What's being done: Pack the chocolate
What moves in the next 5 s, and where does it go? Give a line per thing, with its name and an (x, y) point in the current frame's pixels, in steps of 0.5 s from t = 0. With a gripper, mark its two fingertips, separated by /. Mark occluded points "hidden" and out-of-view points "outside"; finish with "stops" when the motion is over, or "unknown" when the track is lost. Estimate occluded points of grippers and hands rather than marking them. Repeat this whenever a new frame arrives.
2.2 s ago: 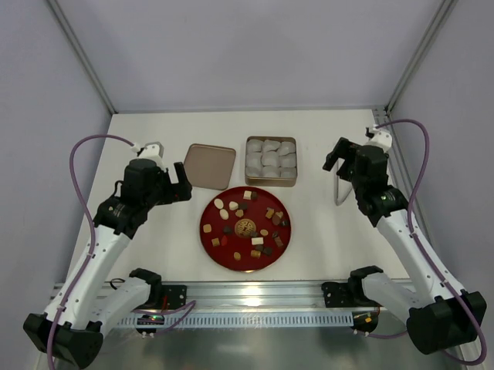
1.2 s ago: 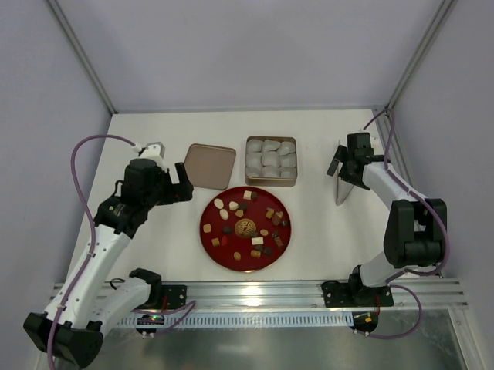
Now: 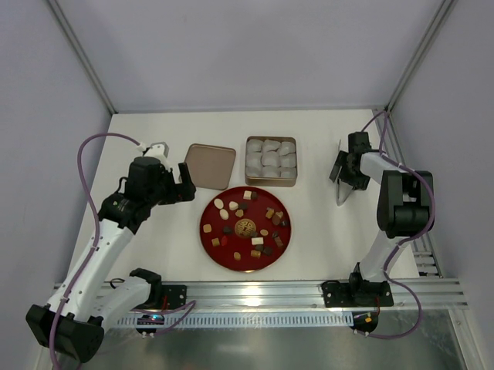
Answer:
metal tongs: (345, 174) (343, 173) (332, 162) (324, 164) (305, 180) (293, 207) (290, 218) (290, 221) (288, 224) (287, 221) (282, 200)
rectangular caramel chocolate: (269, 213) (269, 213) (269, 213) (269, 213) (269, 213) (269, 213) (269, 213) (269, 213) (269, 213) (268, 209) (263, 186)
robot's right gripper: (336, 181)/(355, 188) (338, 183)/(349, 187) (329, 167)/(340, 170) (321, 168)/(331, 170) (303, 187)/(313, 187) (292, 215)/(301, 213) (289, 225)/(299, 222) (288, 230)/(298, 226) (287, 232)/(295, 229) (288, 230)/(295, 227) (284, 212)/(290, 210)

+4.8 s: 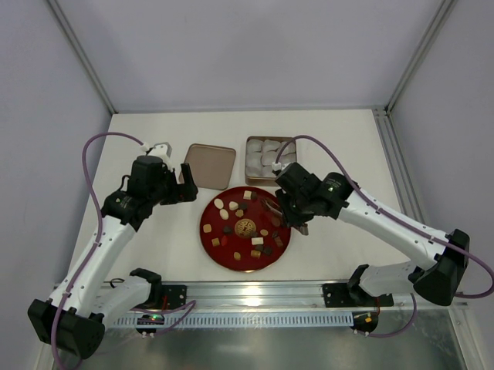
metal tongs: (285, 217) (279, 177) (269, 149) (268, 150) (267, 150) (267, 150) (276, 156) (278, 203) (274, 207) stops
rectangular caramel chocolate: (266, 204) (260, 162) (258, 138) (257, 141) (256, 143) (254, 149) stops
robot's right gripper: (286, 222)/(292, 220) (280, 183)/(286, 182) (268, 155)/(274, 154) (266, 156)/(272, 155) (265, 157)/(273, 156) (265, 157)/(274, 156) (276, 165)/(286, 163) (280, 214)/(290, 212) (272, 214)/(281, 213) (270, 215)/(280, 214) (271, 217)/(278, 216)

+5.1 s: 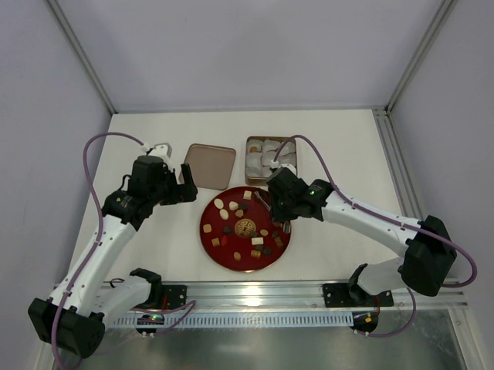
metal tongs: (272, 210) (277, 204) (285, 164) (283, 158) (281, 156) (280, 157) (275, 173) (267, 213) (263, 217) (261, 218) (260, 220)
brown chocolate: (256, 195) (260, 185) (275, 147) stops
robot's right gripper: (272, 217)/(278, 216) (278, 210)/(284, 209) (284, 170)/(290, 170) (279, 161)/(284, 161) (278, 163)/(284, 163) (276, 161)/(285, 161) (267, 185)/(276, 183) (266, 223)/(276, 220) (263, 223)/(273, 220) (260, 225)/(270, 222) (259, 226)/(268, 223)

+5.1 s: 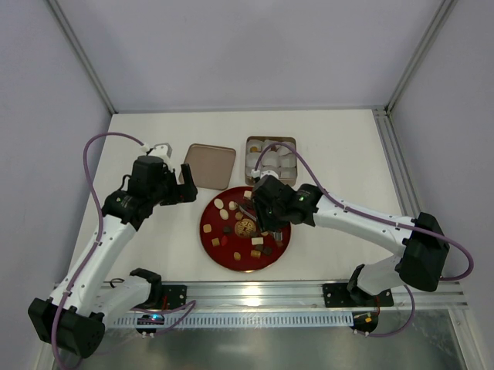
metal tongs: (260, 220) (260, 220) (263, 218) (265, 211) (282, 182) (296, 156) (296, 154) (294, 154) (288, 166) (263, 216) (260, 227)
dark chocolate: (243, 206) (243, 206) (246, 203) (246, 195) (266, 164) (287, 143) (288, 143) (286, 150) stops
robot's right gripper: (259, 227)/(268, 224) (260, 227)/(268, 224) (264, 225)/(271, 222) (265, 217)/(272, 215) (282, 188)/(290, 187) (295, 161)/(301, 161) (293, 160)/(300, 161) (292, 160)/(302, 161) (286, 170)/(296, 170) (264, 224)/(275, 220) (261, 235)/(271, 231)

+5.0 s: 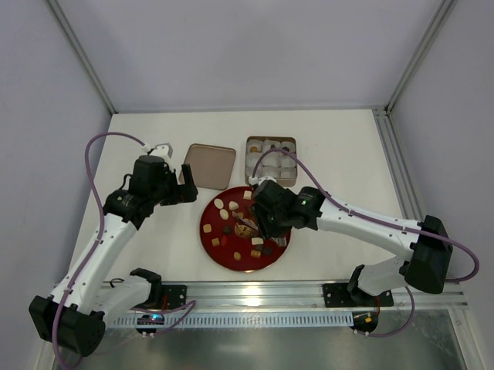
metal tongs: (260, 227) (261, 227) (262, 226) (269, 201) (272, 167) (267, 164) (266, 165) (267, 165) (272, 168) (258, 212) (251, 235)
rounded caramel chocolate: (239, 216) (242, 214) (244, 211) (252, 185) (256, 153) (254, 154) (254, 155) (252, 160) stops
robot's right gripper: (261, 235)/(271, 230) (262, 234)/(269, 231) (263, 231)/(269, 228) (268, 213)/(275, 211) (272, 172)/(279, 171) (266, 172)/(273, 171) (265, 173)/(273, 171) (265, 173)/(274, 171) (273, 171)/(283, 169) (259, 223)/(268, 218) (250, 242)/(259, 236)

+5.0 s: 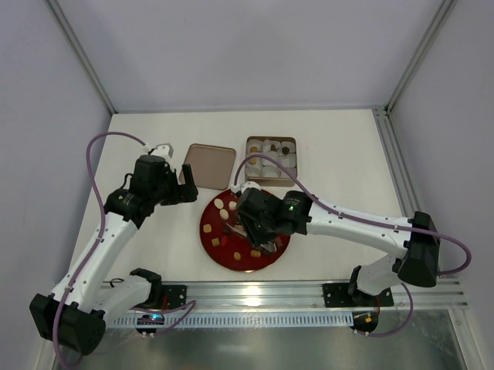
metal tongs: (252, 234) (249, 239) (249, 241) (250, 239) (255, 231) (264, 203) (281, 163) (280, 160) (282, 167) (281, 166) (260, 203)
dark chocolate: (227, 230) (227, 230) (228, 229) (232, 226) (236, 218) (245, 189) (268, 151) (269, 149) (270, 155) (270, 160) (270, 161)
robot's right gripper: (250, 241)/(259, 236) (247, 247)/(256, 241) (248, 248)/(256, 243) (250, 244)/(257, 240) (255, 237)/(262, 234) (268, 204)/(275, 202) (281, 166)/(288, 166) (280, 167)/(287, 166) (281, 174)/(290, 173) (280, 173)/(291, 172) (258, 205)/(269, 200)

